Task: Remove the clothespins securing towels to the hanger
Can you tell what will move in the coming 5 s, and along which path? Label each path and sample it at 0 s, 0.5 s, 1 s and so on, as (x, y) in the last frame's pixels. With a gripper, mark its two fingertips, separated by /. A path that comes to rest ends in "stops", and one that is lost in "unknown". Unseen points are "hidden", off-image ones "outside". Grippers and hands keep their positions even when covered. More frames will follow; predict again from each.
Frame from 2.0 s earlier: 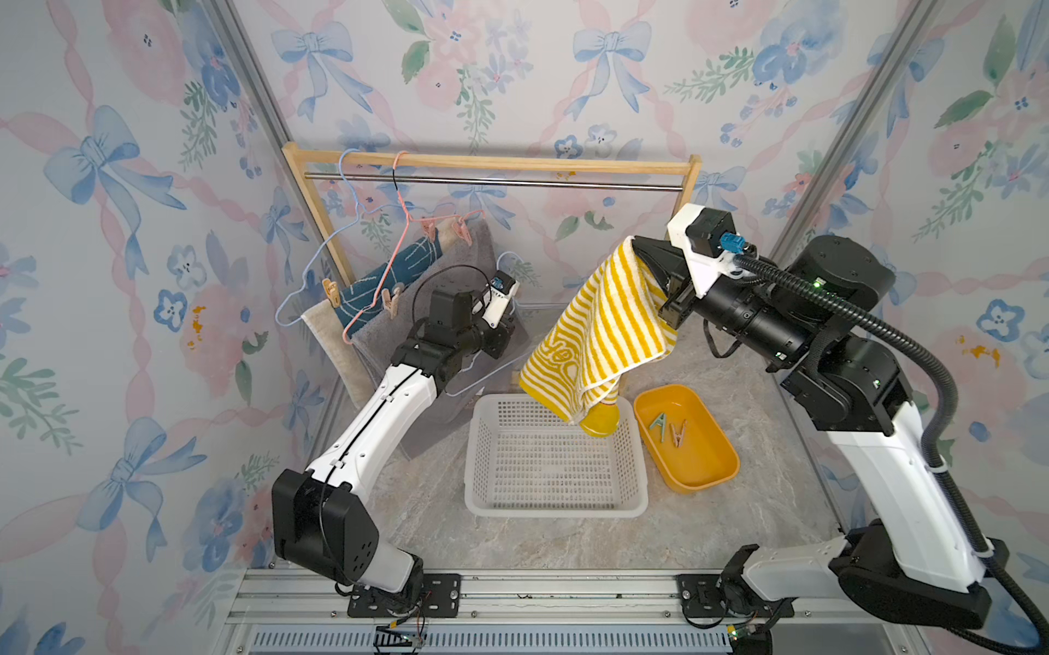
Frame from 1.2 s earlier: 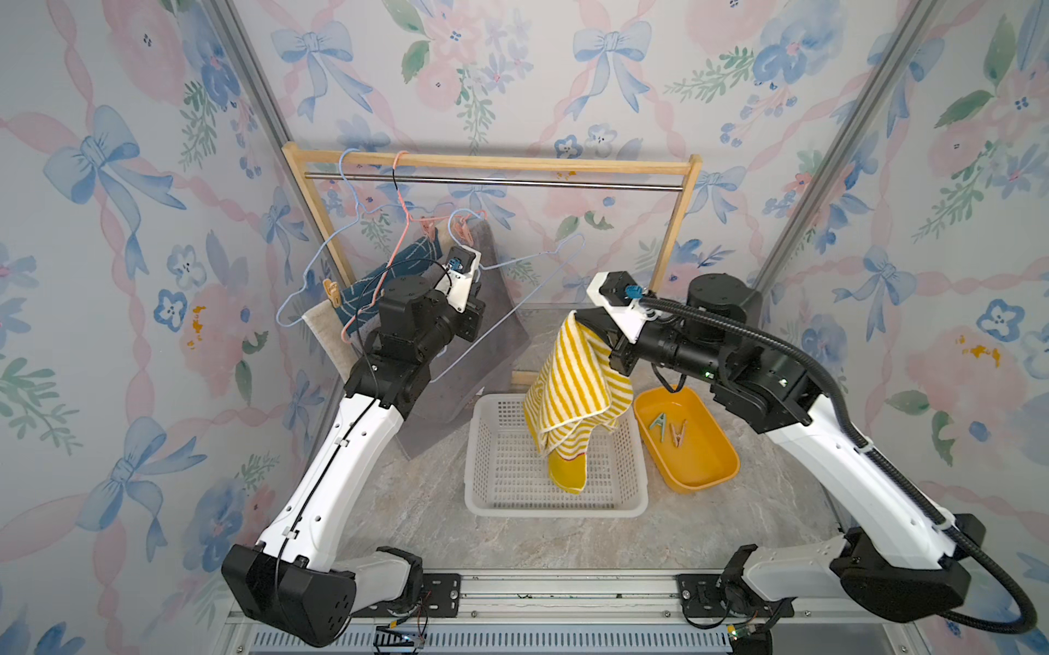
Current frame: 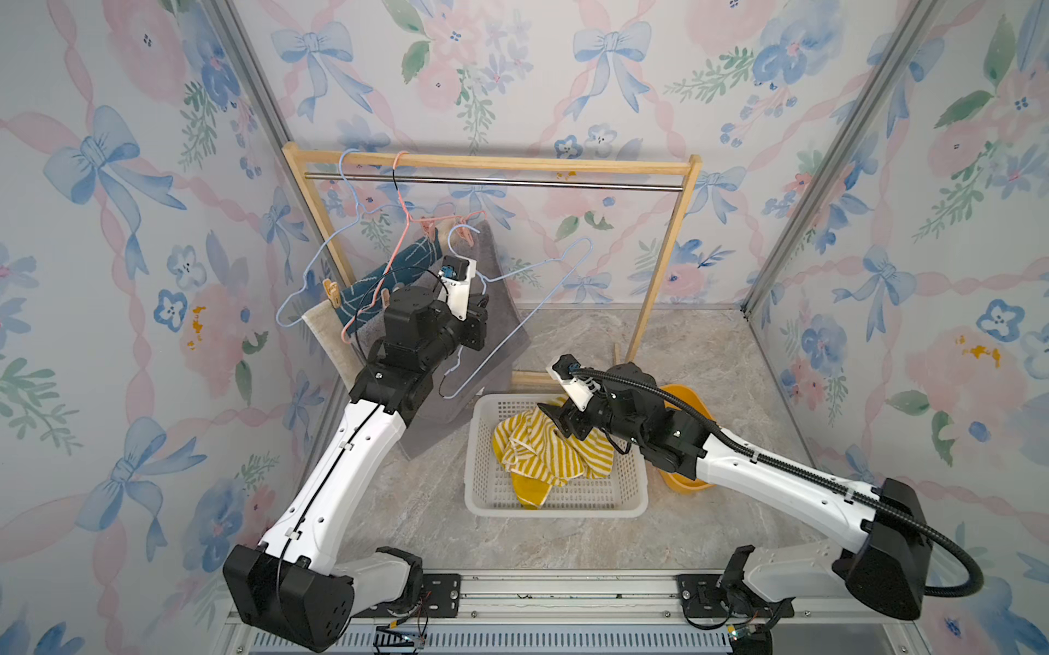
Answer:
light blue wire hanger: (488, 309) (492, 304) (495, 299) (497, 299) (498, 302) (497, 300) (497, 301) (507, 295) (538, 279) (572, 270) (583, 273)
robot's left gripper: (484, 297)/(486, 298) (486, 296)/(487, 296) (479, 296)/(480, 296) (479, 303)/(480, 303) (481, 301)/(482, 301) (482, 303)/(484, 303) (484, 300)/(486, 300) (479, 303)/(498, 299) (471, 282)/(496, 278) (468, 271)/(496, 269) (459, 283)/(500, 282)
robot's right gripper: (538, 406)/(560, 379) (522, 420)/(548, 386) (462, 456)/(486, 418) (466, 418)/(487, 396) (470, 402)/(491, 383) (476, 396)/(493, 385) (485, 379)/(489, 378) (510, 371)/(513, 370) (562, 351)/(565, 351) (611, 338)/(614, 338) (628, 352)/(631, 352)

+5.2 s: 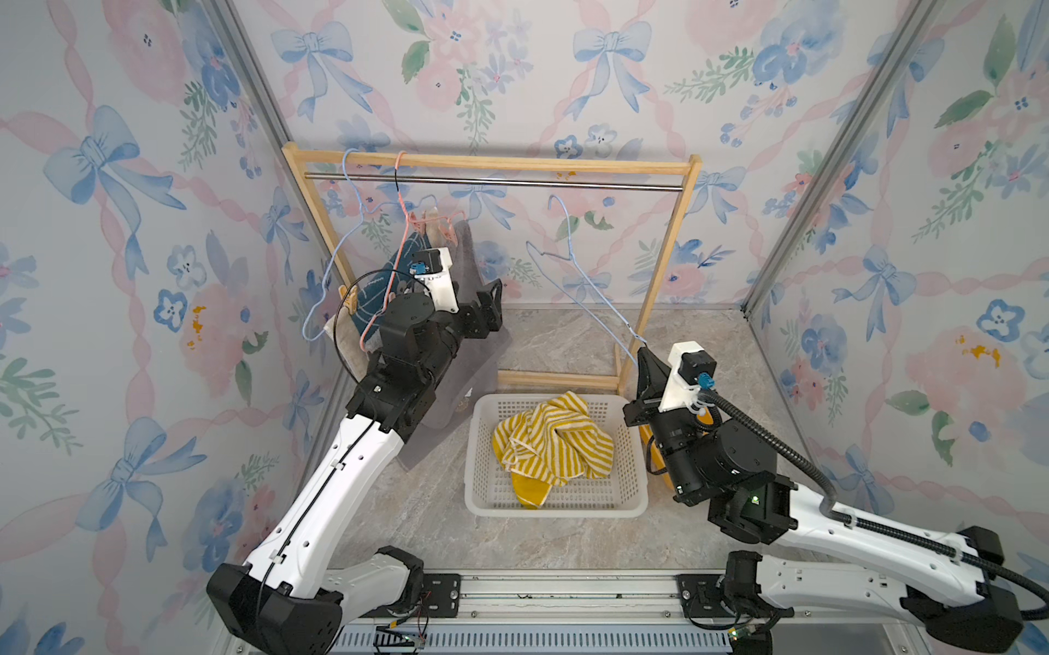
light blue wire hanger: (587, 273) (601, 255) (617, 243) (604, 244) (598, 248) (603, 254) (599, 254) stops
robot's left gripper: (458, 285)/(499, 283) (461, 287)/(501, 286) (462, 288)/(503, 287) (463, 289)/(503, 287) (463, 290)/(503, 289) (464, 294)/(505, 293) (450, 308)/(490, 306) (440, 297)/(482, 298) (409, 246)/(461, 251) (369, 241)/(417, 241) (389, 244)/(418, 247)
robot's right gripper: (640, 350)/(643, 350) (669, 330)/(672, 330) (683, 304)/(685, 304) (662, 314)/(664, 314) (624, 334)/(673, 332) (715, 343)/(769, 345) (689, 273)/(738, 265) (522, 311)/(555, 282) (516, 327)/(550, 307) (515, 342)/(546, 324) (515, 356)/(543, 338)

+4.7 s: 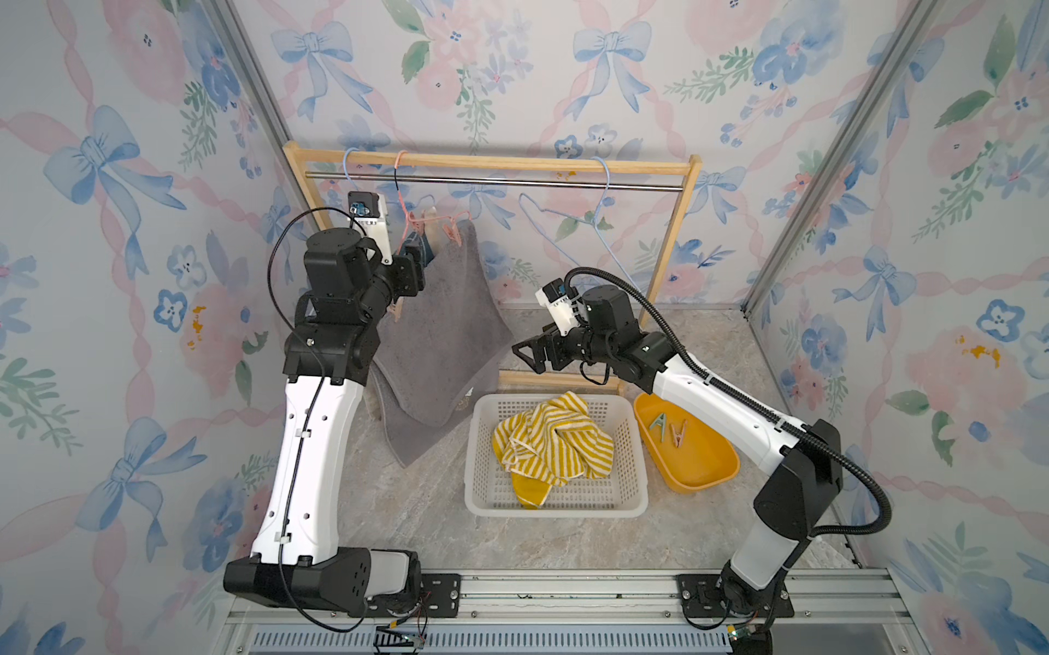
pink wire hanger: (402, 251) (402, 250) (403, 245) (404, 227) (410, 216) (415, 221) (423, 233) (439, 255) (439, 227) (439, 204) (451, 216)
gray towel: (441, 349) (441, 348) (441, 342) (443, 324) (446, 314) (454, 316) (459, 318) (462, 336) (480, 315) (493, 307) (504, 314)
pink clothespin: (454, 233) (453, 232) (449, 226) (451, 205) (461, 192) (475, 193) (483, 198) (493, 226) (521, 200) (541, 183) (565, 200)
pale peach clothespin: (397, 306) (398, 306) (403, 304) (404, 295) (408, 290) (403, 301) hidden (420, 327) hidden hidden (408, 305)
robot's left gripper: (378, 244)/(418, 245) (399, 247)/(416, 248) (408, 247)/(410, 247) (409, 226)/(411, 226) (414, 215)/(417, 216) (418, 225)/(420, 226) (425, 237)/(427, 237) (437, 259)/(439, 260) (431, 248)/(432, 250) (419, 206)/(421, 208) (432, 226)/(434, 228)
robot's right gripper: (514, 348)/(544, 329) (517, 353)/(545, 336) (519, 354)/(547, 336) (519, 353)/(547, 335) (519, 353)/(547, 335) (519, 351)/(547, 332) (518, 351)/(547, 331) (520, 351)/(548, 331) (528, 339)/(558, 318) (570, 316)/(601, 302) (620, 318)/(649, 307)

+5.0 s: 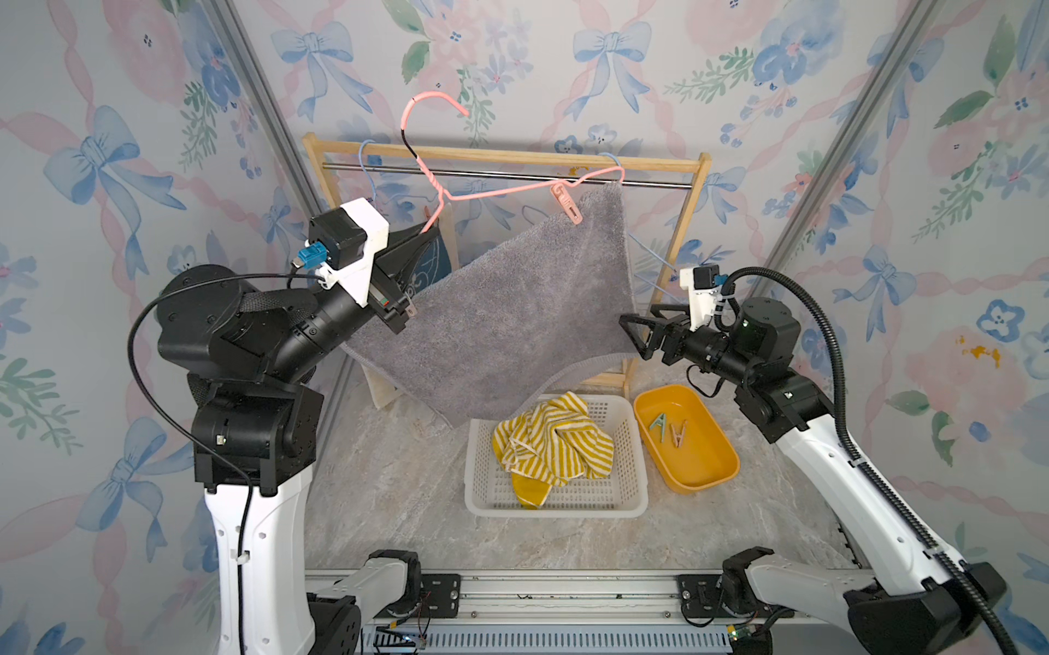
light blue wire hanger: (616, 246) (620, 242) (605, 247) (605, 247) (604, 248) (602, 251) (600, 253) stops
pink wire hanger: (452, 218) (467, 234) (528, 287) (528, 314) (530, 339) (540, 358) (546, 371) stops
gray towel: (505, 314) (524, 344) (552, 386) (544, 410) (538, 431) (541, 441) (544, 447) stops
pink clothespin: (567, 201) (592, 228) (618, 296) (608, 322) (602, 347) (608, 370) (613, 391) (611, 401) stops
pale peach clothespin: (408, 305) (410, 321) (469, 352) hidden hidden (488, 404) (496, 414) (499, 420) stops
robot's left gripper: (432, 226)/(434, 228) (439, 243)/(441, 245) (506, 292)/(507, 294) (505, 322)/(506, 324) (515, 343)/(516, 345) (526, 357)/(527, 358) (538, 380)/(539, 381) stops
robot's right gripper: (622, 318)/(652, 307) (672, 316)/(705, 311) (696, 315)/(731, 316) (698, 317)/(733, 319) (697, 317)/(733, 318) (676, 329)/(709, 322) (670, 337)/(702, 327) (635, 372)/(661, 355) (610, 405)/(627, 390) (598, 398)/(614, 386) (589, 407)/(604, 393)

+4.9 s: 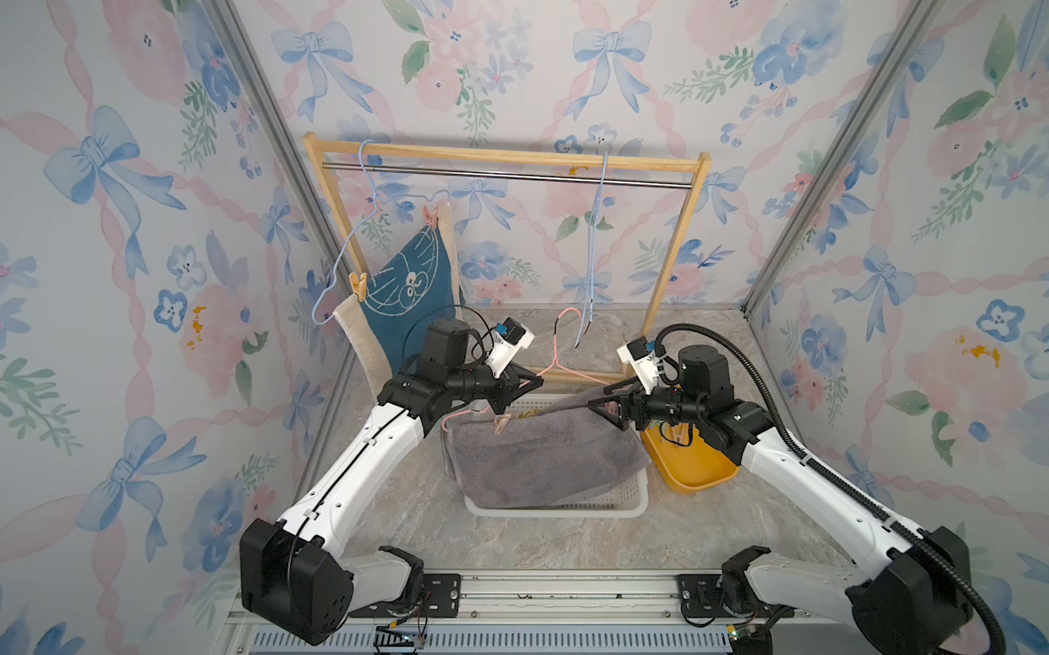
robot's right gripper: (589, 405)/(603, 391) (592, 425)/(608, 409) (592, 435)/(610, 419) (615, 414)/(638, 392) (616, 432)/(637, 394) (619, 436)/(625, 396) (619, 430)/(621, 401) (615, 421)/(617, 397) (613, 417)/(613, 403) (613, 411)/(613, 403) (617, 409)/(618, 401)

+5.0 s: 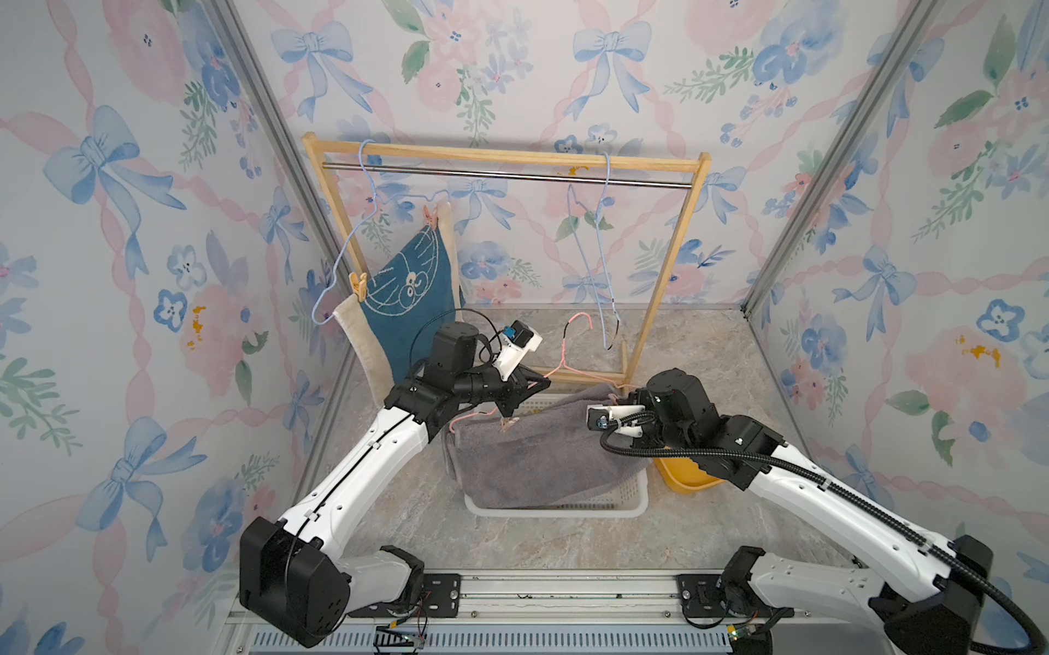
pink clothespin: (623, 401) (634, 404) hidden hidden hidden hidden (685, 431) (685, 433) (684, 436) (684, 437) hidden
robot's right gripper: (617, 409)/(618, 401) (634, 413)/(637, 405) (680, 385)/(686, 380) (676, 389)/(682, 385) (676, 406)/(682, 404) (675, 416)/(681, 414) (675, 418)/(683, 416) (667, 409)/(687, 405) (688, 377)/(716, 375) (667, 354)/(697, 337) (596, 419)/(614, 382)

